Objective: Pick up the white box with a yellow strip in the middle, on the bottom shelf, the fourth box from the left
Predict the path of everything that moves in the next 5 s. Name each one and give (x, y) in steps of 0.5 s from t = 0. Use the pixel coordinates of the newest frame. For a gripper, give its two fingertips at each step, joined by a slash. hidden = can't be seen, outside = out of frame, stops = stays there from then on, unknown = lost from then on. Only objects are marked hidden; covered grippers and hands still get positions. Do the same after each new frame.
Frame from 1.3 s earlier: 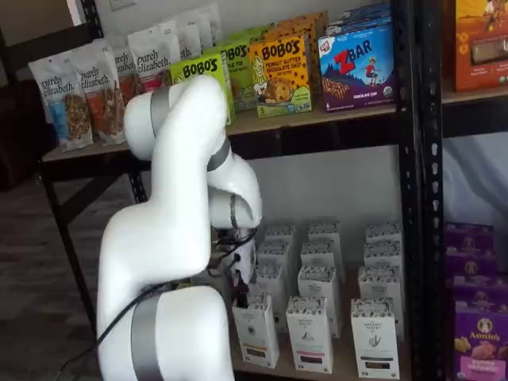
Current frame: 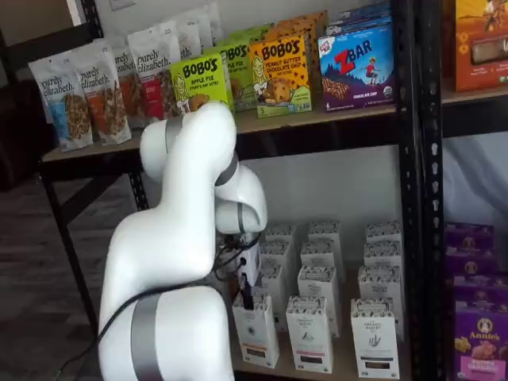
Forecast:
white box with yellow strip: (256, 330) (256, 330) (256, 330) (256, 330) (256, 330) (256, 330) (256, 330) (255, 331) (252, 332) (248, 337) (246, 344)
gripper: (249, 300)/(256, 279) (255, 303)/(262, 282) (258, 307)/(265, 286) (257, 311)/(264, 291) (257, 315)/(263, 294) (256, 315)/(262, 298) (255, 316)/(260, 299) (254, 314)/(258, 301) (250, 315)/(254, 303) (245, 317)/(249, 304) (242, 325)/(247, 311)

